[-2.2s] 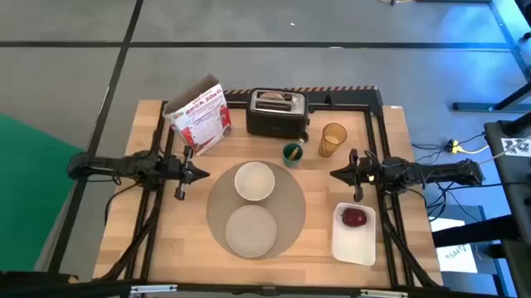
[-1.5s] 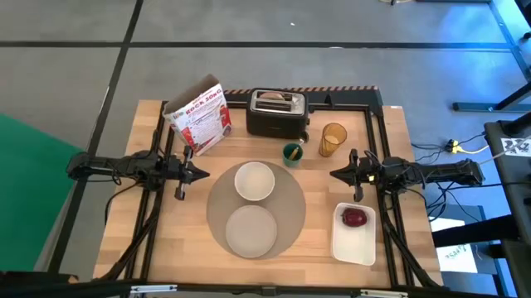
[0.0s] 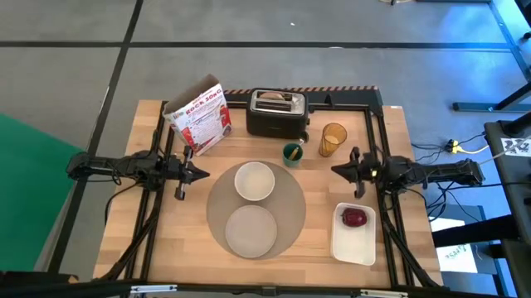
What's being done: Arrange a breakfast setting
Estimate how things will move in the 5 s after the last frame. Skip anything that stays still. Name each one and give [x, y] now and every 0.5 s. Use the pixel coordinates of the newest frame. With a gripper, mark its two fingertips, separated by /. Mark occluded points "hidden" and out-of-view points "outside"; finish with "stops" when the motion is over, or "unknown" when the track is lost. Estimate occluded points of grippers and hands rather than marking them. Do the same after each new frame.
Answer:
white and red cereal box: [198, 115] [198, 115] [198, 115] [198, 115] [198, 115] [198, 115] [198, 115] [200, 118] [203, 124] [214, 130] [229, 134]
robot's left gripper: [210, 175]/[210, 175] [207, 164]/[207, 164] [193, 143]/[193, 143] [187, 126]/[187, 128] [163, 87]/[175, 100] [160, 109]/[176, 121] [171, 123]/[187, 133] [180, 118]/[193, 126] [190, 120]/[191, 120] [201, 116]/[201, 116] [226, 123]/[226, 123]
robot's right gripper: [331, 168]/[331, 168] [349, 141]/[349, 141] [331, 134]/[331, 133] [322, 131]/[326, 124] [321, 134]/[326, 126] [320, 136]/[325, 127] [319, 139]/[324, 130] [319, 140]/[323, 131] [310, 129]/[313, 122] [272, 114]/[275, 98] [248, 122]/[248, 105]

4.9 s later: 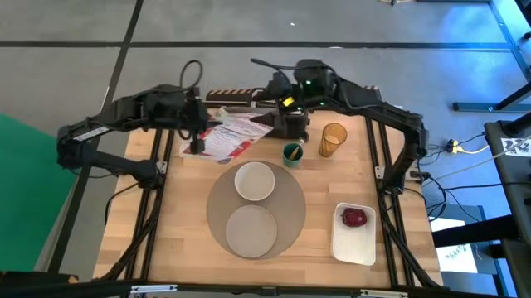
white and red cereal box: [227, 135] [241, 132] [258, 128] [258, 125] [258, 122] [249, 127] [238, 136] [228, 141] stops
robot's left gripper: [222, 122]/[222, 122] [235, 122]/[235, 122] [213, 108]/[218, 121] [208, 117]/[215, 137] [228, 129]/[229, 146] [221, 135]/[221, 145] [186, 129]/[185, 141] [194, 114]/[188, 124] [196, 109]/[188, 118] [207, 110]/[198, 116] [210, 112]/[201, 118]
robot's right gripper: [250, 120]/[251, 102] [248, 119]/[248, 117] [253, 108]/[253, 108] [259, 94]/[259, 94] [263, 94]/[263, 94] [268, 91]/[267, 89] [313, 64]/[317, 51] [315, 76]/[319, 65] stops

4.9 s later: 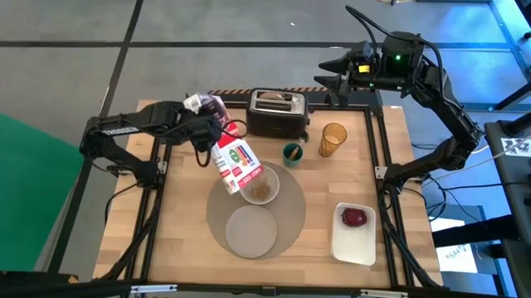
white and red cereal box: [225, 143] [225, 144] [225, 145] [226, 143] [229, 147] [229, 143] [232, 101] [236, 51] [260, 70] [259, 77] [250, 73]
robot's left gripper: [210, 112]/[201, 118] [210, 111]/[200, 116] [210, 113]/[201, 119] [209, 114]/[200, 120] [205, 120]/[197, 128] [200, 123]/[193, 133] [205, 104]/[203, 116] [223, 78]/[222, 90] [246, 89]/[244, 100] [243, 63]/[245, 81] [236, 66]/[237, 67]
robot's right gripper: [315, 77]/[319, 66] [315, 79]/[320, 69] [315, 80]/[320, 70] [315, 81]/[320, 70] [315, 82]/[320, 71] [315, 81]/[319, 71] [314, 74]/[315, 63] [296, 82]/[297, 67] [276, 83]/[278, 70] [276, 95]/[276, 92] [275, 97]/[277, 88]

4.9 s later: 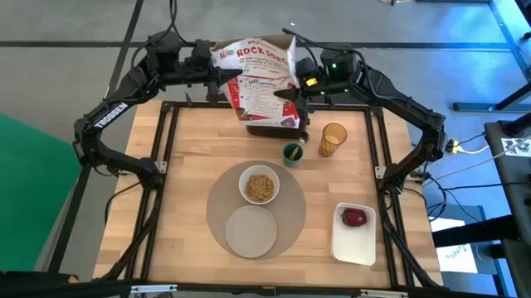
white and red cereal box: [258, 80] [221, 57] [208, 83] [208, 94] [207, 98] stops
robot's left gripper: [240, 69]/[241, 70] [189, 42]/[189, 42] [199, 83]/[199, 83] [200, 96]/[200, 96] [186, 104]/[191, 108] [180, 94]/[187, 99] [177, 71]/[184, 79] [247, 84]/[250, 93] [273, 84]/[275, 91] [273, 93]/[274, 99] [270, 95]/[271, 97]
robot's right gripper: [275, 94]/[276, 89] [284, 95]/[291, 76] [286, 92]/[291, 76] [287, 95]/[292, 80] [287, 95]/[291, 80] [286, 92]/[292, 78] [286, 91]/[292, 78] [301, 91]/[308, 77] [310, 101]/[316, 87] [314, 103]/[320, 88] [314, 103]/[321, 88]

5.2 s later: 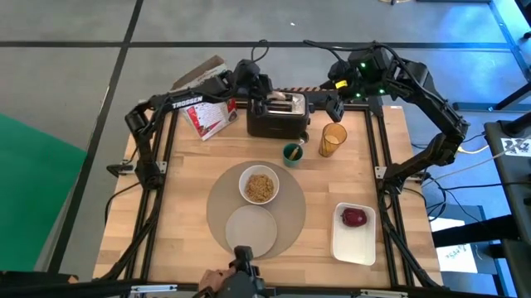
bagel half: [273, 97] [261, 99] [243, 183] [236, 218] [237, 223] [240, 224] stops
robot's left gripper: [271, 92]/[271, 93] [258, 91]/[258, 92] [243, 178]/[243, 179] [238, 210]/[239, 210] [238, 213]/[238, 213] [236, 210]/[239, 214] [231, 202]/[235, 208] [248, 168]/[250, 176] [253, 153]/[254, 162] [253, 148]/[254, 157] [250, 141]/[254, 154]
robot's right gripper: [314, 103]/[321, 88] [314, 99]/[321, 85] [312, 97]/[320, 83] [312, 99]/[318, 84] [315, 105]/[321, 89] [316, 103]/[322, 87] [315, 101]/[323, 86] [327, 141]/[337, 128] [350, 205]/[357, 191] [344, 227]/[349, 212] [355, 226]/[357, 207]

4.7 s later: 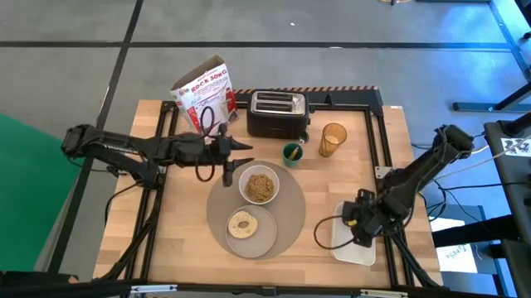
dark red apple: hidden hidden hidden hidden hidden hidden [323, 190] [310, 181] [309, 180] stops
robot's left gripper: [253, 148]/[254, 158] [250, 139]/[254, 152] [249, 142]/[253, 155] [249, 143]/[253, 156] [250, 146]/[253, 159] [253, 148]/[256, 161] [297, 166]/[295, 181] [306, 169]/[304, 184] [308, 169]/[307, 180] [308, 172]/[306, 180] [305, 181]/[305, 182]
robot's right gripper: [351, 229]/[353, 213] [354, 224]/[357, 204] [347, 225]/[348, 205] [351, 225]/[351, 206] [353, 223]/[354, 206] [338, 216]/[341, 199] [311, 202]/[314, 184] [301, 193]/[303, 173] [299, 190]/[301, 170] stops

